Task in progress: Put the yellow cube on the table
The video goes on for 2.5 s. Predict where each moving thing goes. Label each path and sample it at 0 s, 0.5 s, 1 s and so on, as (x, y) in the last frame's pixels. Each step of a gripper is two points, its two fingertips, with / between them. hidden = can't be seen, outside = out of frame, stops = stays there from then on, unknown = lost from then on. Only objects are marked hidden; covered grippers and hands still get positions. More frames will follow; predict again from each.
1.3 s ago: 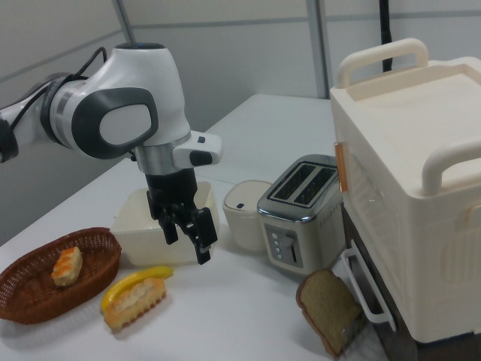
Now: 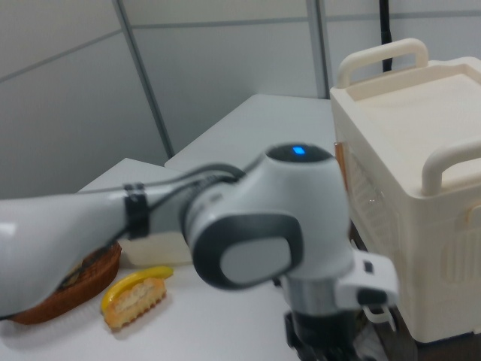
gripper: outside outside outside outside (215, 319)/(199, 310) (208, 318)/(185, 306)

